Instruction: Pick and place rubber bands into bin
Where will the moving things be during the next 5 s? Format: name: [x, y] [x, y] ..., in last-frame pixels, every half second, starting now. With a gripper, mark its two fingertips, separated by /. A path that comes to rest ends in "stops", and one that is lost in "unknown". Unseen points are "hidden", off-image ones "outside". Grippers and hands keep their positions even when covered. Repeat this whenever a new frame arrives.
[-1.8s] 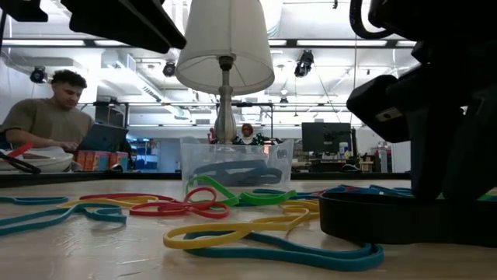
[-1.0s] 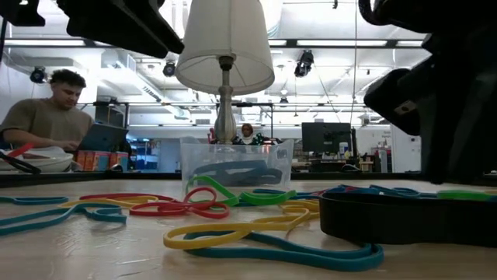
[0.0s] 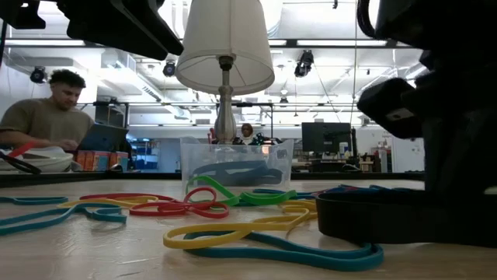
wide black rubber band: [412, 218] [415, 162] [325, 123] [253, 105] [230, 124] [234, 144] [235, 159] [236, 170] stops
robot's left gripper: [180, 51]/[168, 55] [174, 52]/[159, 56] [160, 65]/[145, 69] [144, 80]/[129, 85] [141, 84]/[126, 89] [141, 84]/[126, 89] [141, 84]/[126, 89] [137, 91]/[120, 95] [187, 113]/[172, 118] [211, 154]/[199, 158] [214, 181]/[202, 187]
robot's right gripper: [436, 204]/[436, 204] [352, 96]/[352, 96] [278, 54]/[278, 54] [248, 66]/[248, 66] [233, 98]/[233, 98] [234, 120]/[234, 120] [232, 125]/[235, 123] [263, 126]/[258, 126] [334, 91]/[319, 98] [466, 42]/[428, 55] outside

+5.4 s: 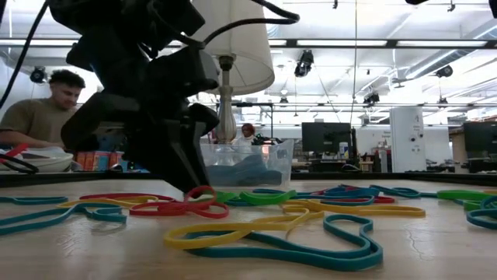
green rubber band: [214, 198] [223, 159] [224, 146] [225, 135] [227, 147] [228, 161] stops
robot's left gripper: [205, 191]/[201, 193] [228, 139]/[228, 139] [227, 85]/[227, 85] [225, 115]/[225, 115] [223, 120]/[223, 121] [220, 116]/[221, 120] [213, 81]/[211, 84] [209, 74]/[206, 76] [208, 74]/[205, 76] [206, 78]/[203, 80] [207, 78]/[203, 80]
robot's right gripper: outside outside outside outside outside [444, 108]/[430, 106] [439, 176]/[433, 172] [457, 187]/[452, 184] [466, 193]/[460, 190] [465, 193]/[456, 188] [473, 204]/[466, 200]

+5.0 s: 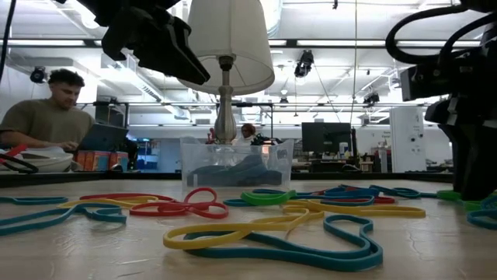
green rubber band: [467, 196] [446, 175] [375, 131] [315, 119] [277, 132] [246, 145] [244, 153] [241, 161] stops
robot's left gripper: [207, 78]/[203, 80] [206, 77]/[203, 79] [184, 98]/[179, 101] [173, 109]/[168, 113] [170, 112]/[166, 115] [172, 110]/[168, 113] [172, 110]/[168, 113] [148, 125]/[136, 123] [109, 164]/[91, 165] [81, 195]/[60, 196] [74, 198]/[52, 202]
robot's right gripper: [474, 204]/[467, 200] [453, 177]/[453, 177] [366, 103]/[366, 103] [286, 86]/[286, 86] [249, 98]/[249, 98] [241, 129]/[241, 129] [240, 131]/[241, 130] [274, 111]/[269, 111] [332, 65]/[315, 72] [403, 29]/[370, 42] [410, 27]/[376, 41]

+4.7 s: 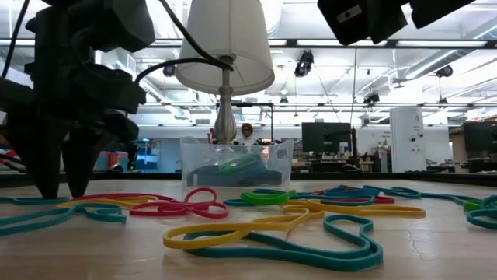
teal rubber band: [31, 201] [31, 201] [38, 200] [46, 200] [53, 199] stops
robot's left gripper: [74, 195]/[52, 197] [78, 197]/[56, 201] [96, 193]/[78, 198] [132, 182]/[122, 189] [119, 190]/[107, 194] [110, 194]/[110, 194] [118, 175]/[118, 175] [121, 177]/[117, 179] [127, 177]/[119, 180] [123, 187]/[115, 189] [112, 204]/[103, 207]

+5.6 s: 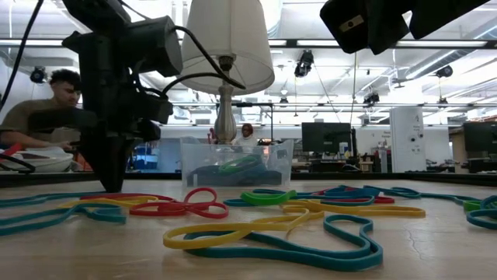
teal rubber band: [53, 198] [67, 193] [89, 184] [143, 154] [189, 132] [224, 118] [236, 128] [233, 154] [231, 166] stops
robot's left gripper: [108, 208]/[108, 208] [135, 170]/[135, 170] [150, 154]/[150, 154] [182, 108]/[182, 108] [227, 63]/[227, 63] [239, 57]/[239, 57] [228, 84]/[228, 84] [216, 107]/[216, 107] [216, 106]/[215, 108] [203, 94]/[197, 94] [176, 77]/[161, 75]
robot's right gripper: [412, 35]/[378, 50] [412, 37]/[378, 51] [412, 39]/[378, 53] [413, 41]/[379, 54] [413, 41]/[379, 55] [416, 46]/[381, 59] [417, 49]/[383, 62] [417, 49]/[383, 62] [424, 64]/[390, 77] [419, 139]/[397, 143] [431, 180]/[411, 180]

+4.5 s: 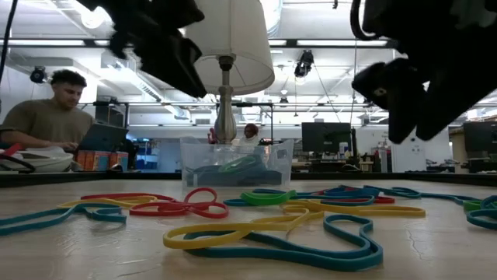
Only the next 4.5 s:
teal rubber band: [382, 191] [382, 191] [382, 191] [382, 191] [382, 191] [382, 191] [382, 178] [363, 121] [306, 82] [267, 104]
robot's left gripper: [203, 94]/[197, 94] [176, 77]/[161, 75] [177, 76]/[164, 75] [177, 76]/[164, 75] [177, 76]/[164, 75] [174, 83]/[160, 82] [173, 85]/[158, 85] [174, 85]/[160, 85] [179, 83]/[167, 84] [178, 85]/[166, 86]
robot's right gripper: [419, 139]/[397, 143] [431, 180]/[411, 180] [394, 177]/[381, 175] [393, 188]/[382, 186] [386, 200]/[377, 196] [384, 198]/[383, 197] [383, 174]/[383, 174] [366, 102]/[366, 102] [300, 47]/[300, 47] [267, 95]/[267, 95]

